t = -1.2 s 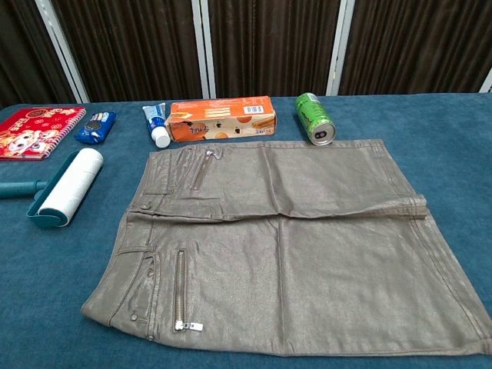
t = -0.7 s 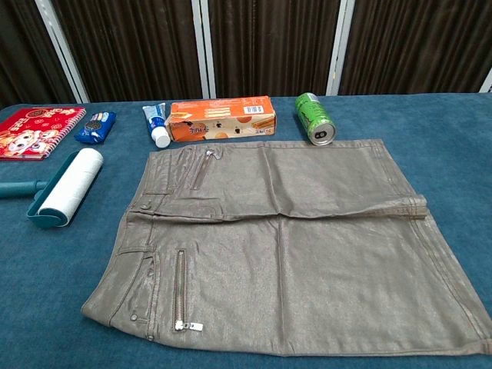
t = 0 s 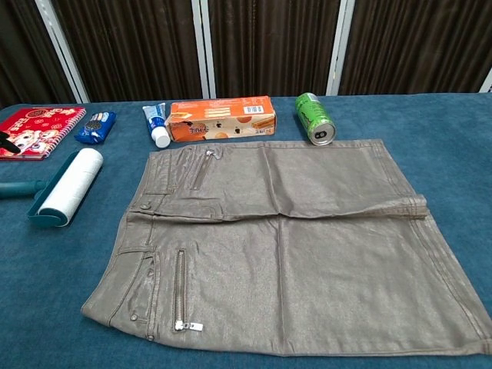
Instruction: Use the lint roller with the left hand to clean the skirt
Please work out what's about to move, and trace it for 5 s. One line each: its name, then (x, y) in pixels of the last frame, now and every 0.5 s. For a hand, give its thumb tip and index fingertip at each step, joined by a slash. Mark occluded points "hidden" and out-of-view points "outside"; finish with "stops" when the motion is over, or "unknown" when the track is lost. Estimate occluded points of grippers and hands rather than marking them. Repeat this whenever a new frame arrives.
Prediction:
teal lint roller with white roll: (58, 188) (58, 188) (58, 188) (62, 184) (80, 169) (117, 150) (163, 161) (205, 181) (259, 205) (289, 219) (247, 198)
left five-fingered robot hand: (0, 192)/(19, 151) (18, 197)/(36, 169) (30, 196)/(44, 176) (33, 187)/(45, 173) (46, 167)/(58, 156) (82, 142)/(95, 133) (132, 144)/(145, 135) (177, 162)/(191, 153) (232, 184)/(247, 174) (260, 198)/(276, 188) (219, 179)/(235, 169)

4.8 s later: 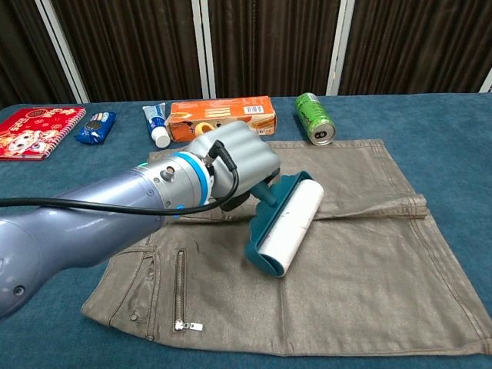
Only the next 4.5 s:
teal lint roller with white roll: (277, 213) (202, 175) (181, 167) (241, 187) (269, 196) (214, 175) (153, 166) (115, 167) (92, 176) (91, 182)
left five-fingered robot hand: (248, 194)/(264, 183) (176, 158)/(191, 149) (155, 155)/(169, 145) (214, 174)/(229, 165) (239, 185)/(255, 176) (184, 165)/(200, 155) (124, 155)/(139, 147) (84, 156)/(99, 149) (51, 170)/(80, 140) (34, 185)/(85, 122)

